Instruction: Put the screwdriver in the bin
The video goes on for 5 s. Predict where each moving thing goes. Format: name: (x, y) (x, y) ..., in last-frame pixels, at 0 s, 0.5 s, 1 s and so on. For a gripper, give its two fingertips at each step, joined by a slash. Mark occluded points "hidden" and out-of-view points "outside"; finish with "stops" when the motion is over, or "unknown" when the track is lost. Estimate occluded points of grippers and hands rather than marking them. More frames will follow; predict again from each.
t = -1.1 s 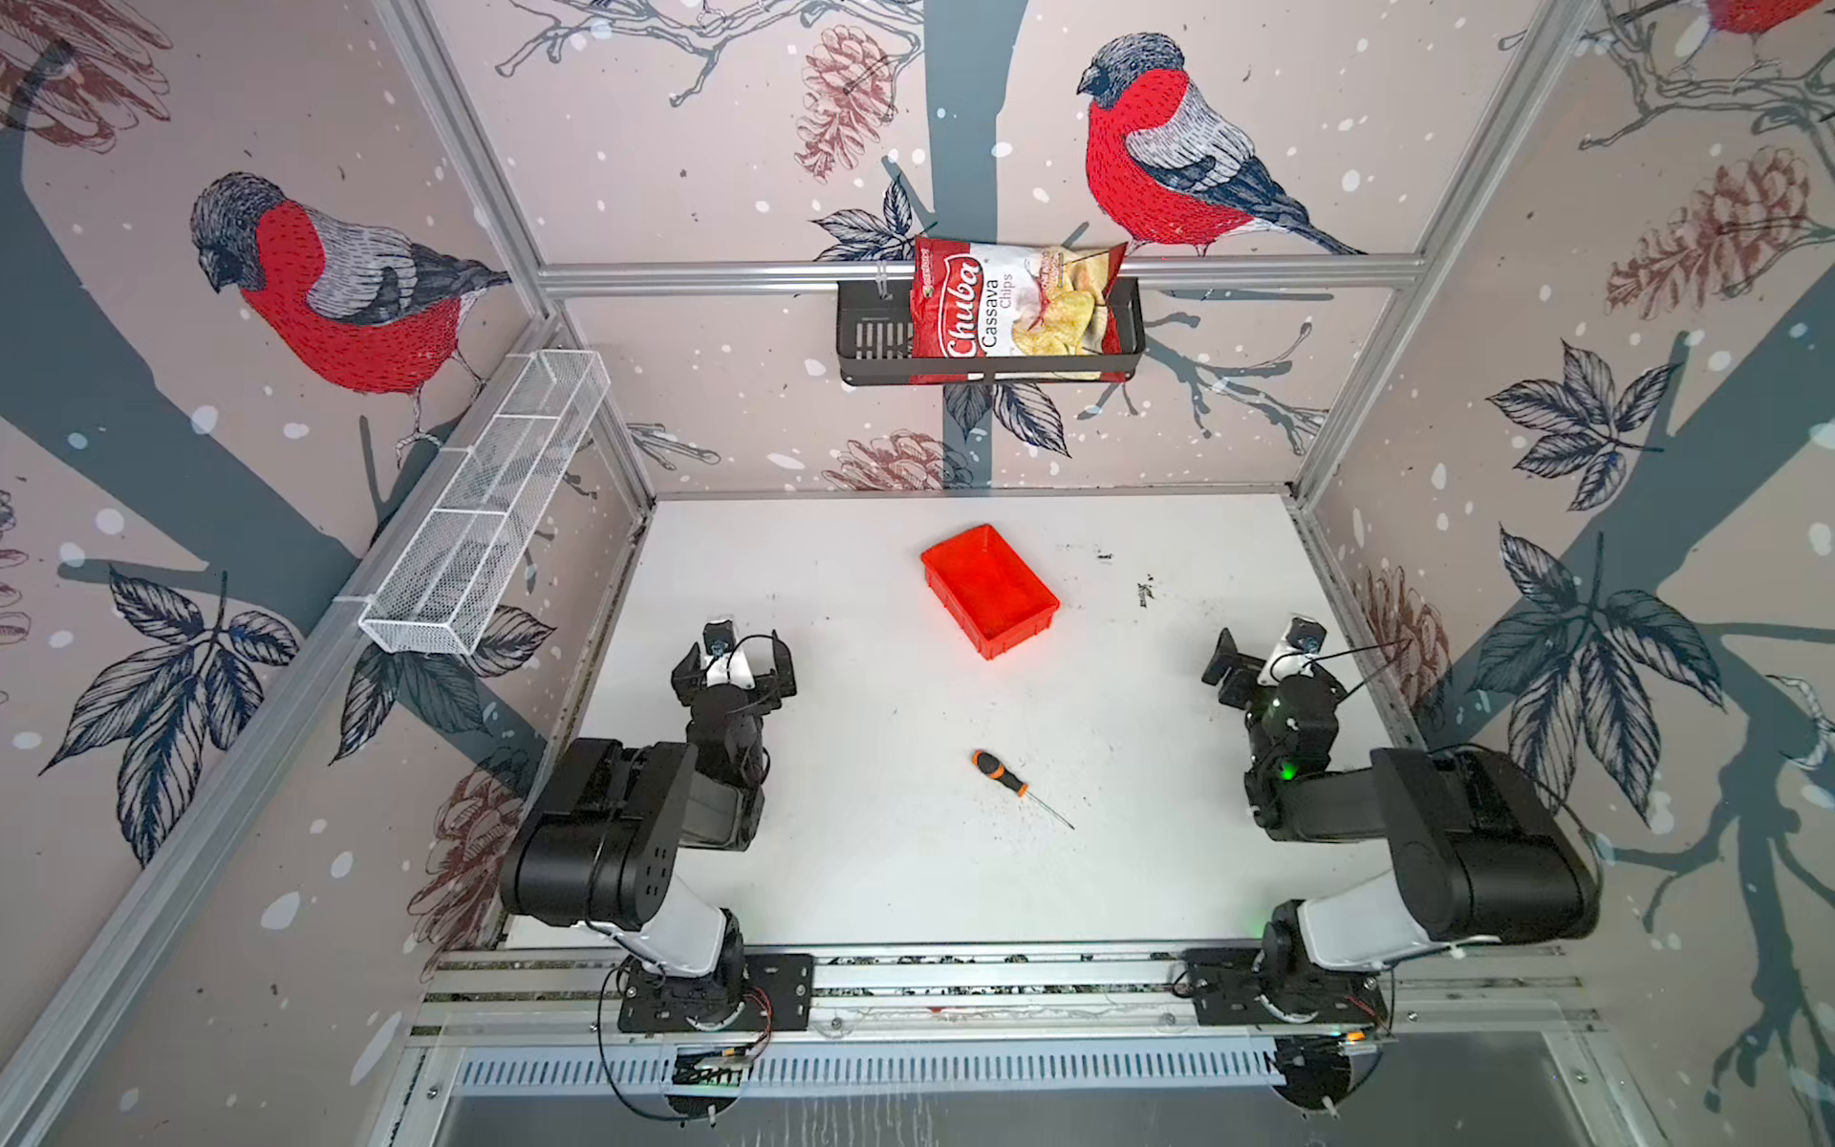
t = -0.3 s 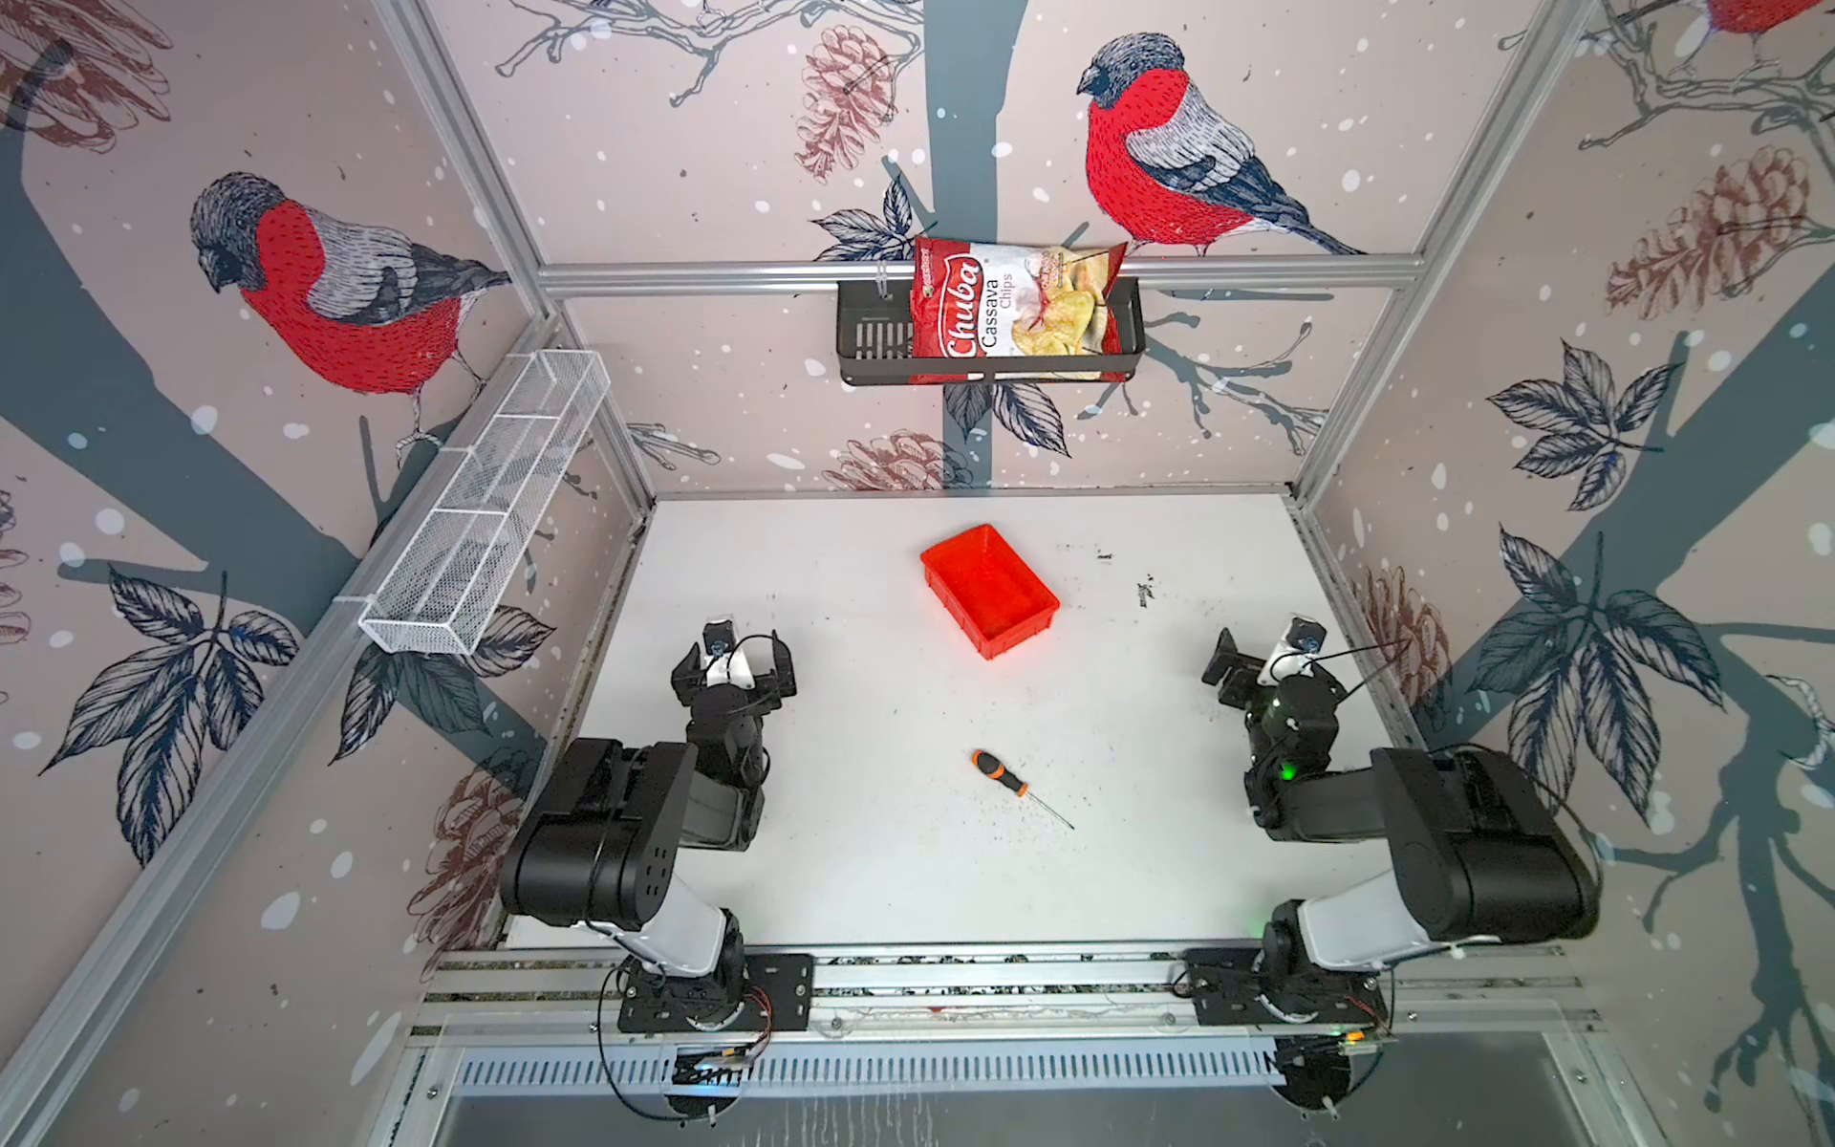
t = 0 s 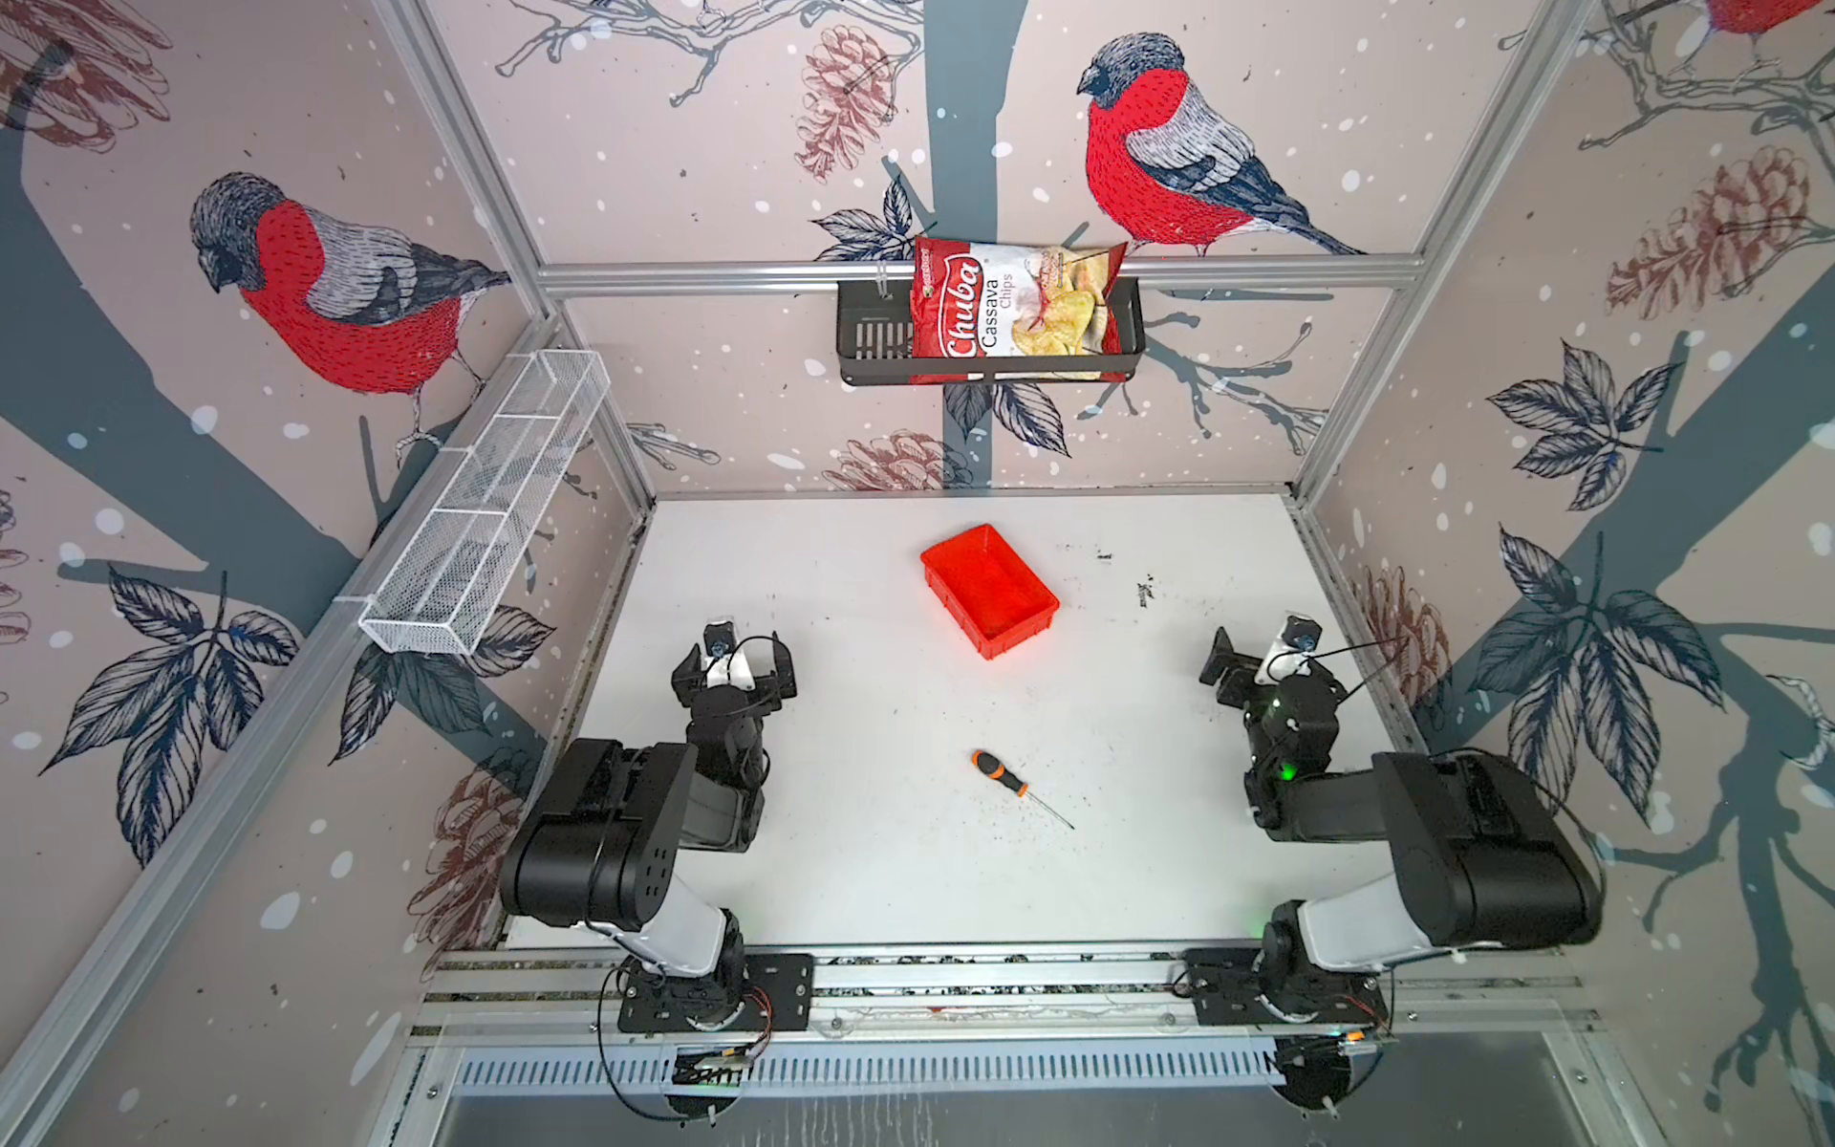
orange and black screwdriver: (1015, 783) (1015, 783) (1015, 783) (1015, 783) (1015, 783) (1015, 783) (1017, 781) (1019, 775) (1020, 768) (1021, 737) (1024, 657)
left gripper: (697, 642)/(777, 634) (723, 626)/(806, 628) (784, 630)/(857, 662) (817, 654)/(881, 702) (822, 678)/(883, 729) (821, 689)/(883, 741) (820, 691)/(883, 745) (820, 690)/(883, 743) (820, 689)/(883, 741) (826, 680)/(886, 731) (857, 677)/(912, 737)
right gripper: (1221, 625)/(1296, 634) (1182, 612)/(1259, 615) (1113, 635)/(1185, 621) (1048, 690)/(1111, 662) (994, 755)/(1045, 720) (981, 782)/(1025, 745) (992, 779)/(1014, 758) (996, 772)/(1013, 756) (997, 765)/(1014, 751) (1001, 734)/(1018, 720) (1004, 654)/(1021, 639)

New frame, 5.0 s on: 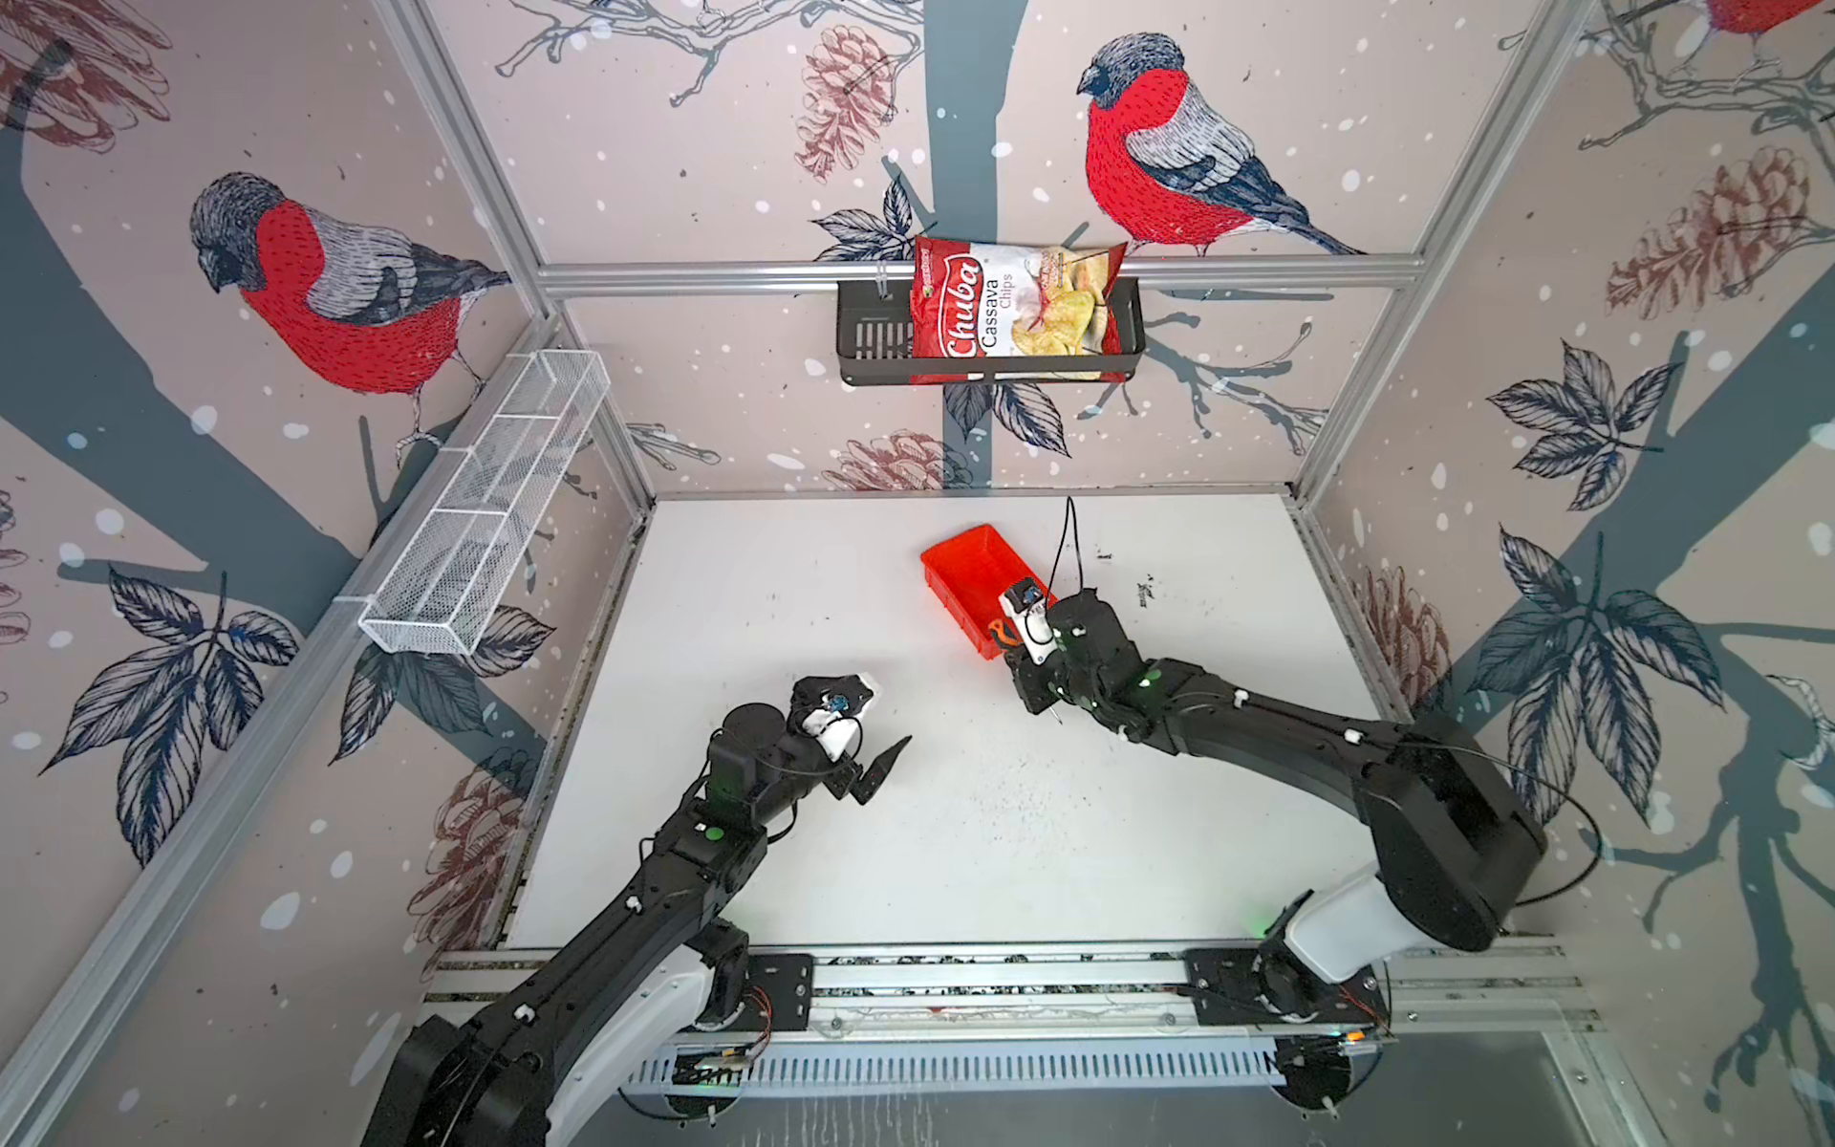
orange and black screwdriver: (1024, 657) (1006, 582) (996, 548) (995, 561) (997, 578) stops
left gripper: (857, 677)/(912, 737) (866, 662)/(926, 717) (866, 645)/(935, 692) (869, 639)/(938, 685) (867, 639)/(938, 685) (863, 639)/(934, 684) (835, 634)/(907, 671) (794, 625)/(866, 651) (736, 641)/(818, 645) (718, 648)/(800, 645) (708, 645)/(789, 641)
right gripper: (1004, 654)/(1021, 639) (989, 579)/(1006, 568) (979, 548)/(999, 536) (976, 561)/(996, 550) (975, 576)/(997, 564) (971, 581)/(1003, 564) (986, 572)/(1029, 552) (1015, 556)/(1067, 536) (1131, 591)/(1201, 589) (1204, 623)/(1279, 627) (1214, 626)/(1289, 633)

